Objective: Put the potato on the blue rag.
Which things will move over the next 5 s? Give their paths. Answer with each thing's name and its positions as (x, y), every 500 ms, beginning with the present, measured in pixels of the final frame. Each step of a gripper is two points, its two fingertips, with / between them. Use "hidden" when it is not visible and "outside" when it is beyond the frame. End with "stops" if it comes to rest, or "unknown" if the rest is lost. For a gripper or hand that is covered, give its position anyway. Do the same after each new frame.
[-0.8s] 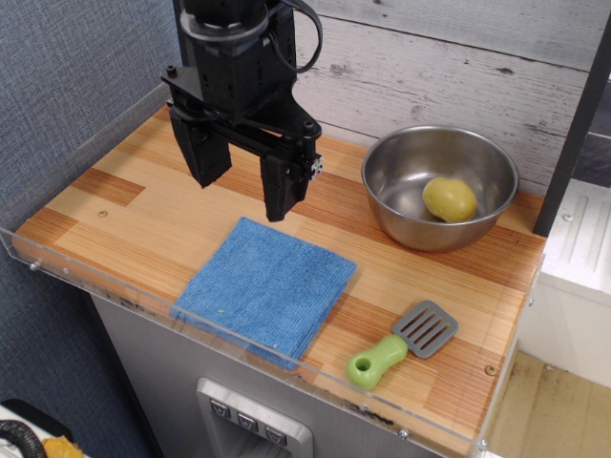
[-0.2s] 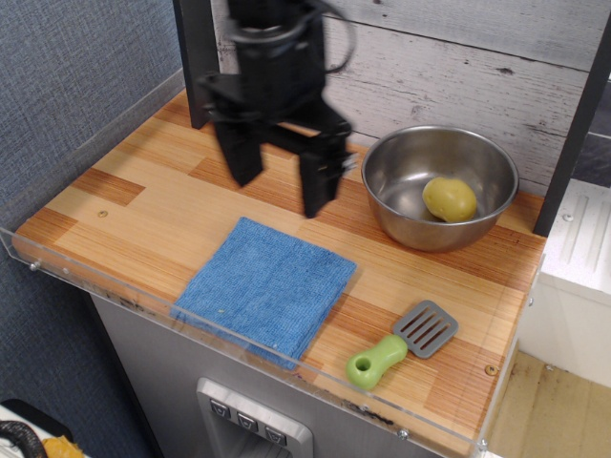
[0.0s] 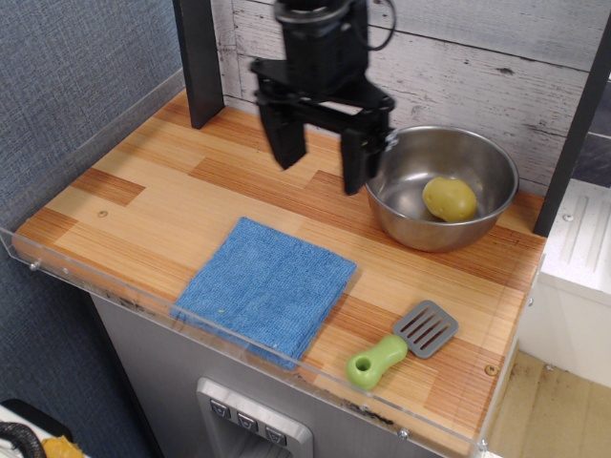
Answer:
yellow potato: (450, 199) (450, 199) (450, 199) (450, 199) (451, 198) (449, 196) (446, 193) (424, 179) (393, 159) (329, 179) (272, 216)
black robot gripper: (290, 164)/(352, 191) (362, 149)/(425, 171) (393, 175)/(454, 199) (394, 188)/(454, 211) (394, 202)/(454, 222) (409, 198)/(466, 219) (420, 202)/(467, 219) (403, 192)/(442, 206) (369, 170)/(413, 185) (306, 191)/(351, 209) (246, 228)/(290, 249)

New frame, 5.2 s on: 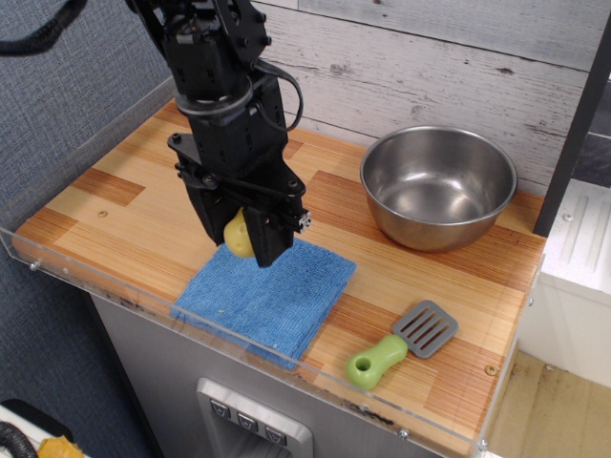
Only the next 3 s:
yellow potato: (249, 231) (234, 250) (228, 263) (232, 275) (236, 287) (238, 292) (238, 292)
black robot gripper: (222, 242)/(265, 264) (208, 261)/(248, 281) (192, 249)/(234, 270) (174, 202)/(221, 223) (155, 155)/(208, 176) (144, 139)/(201, 160) (138, 142)/(197, 165)

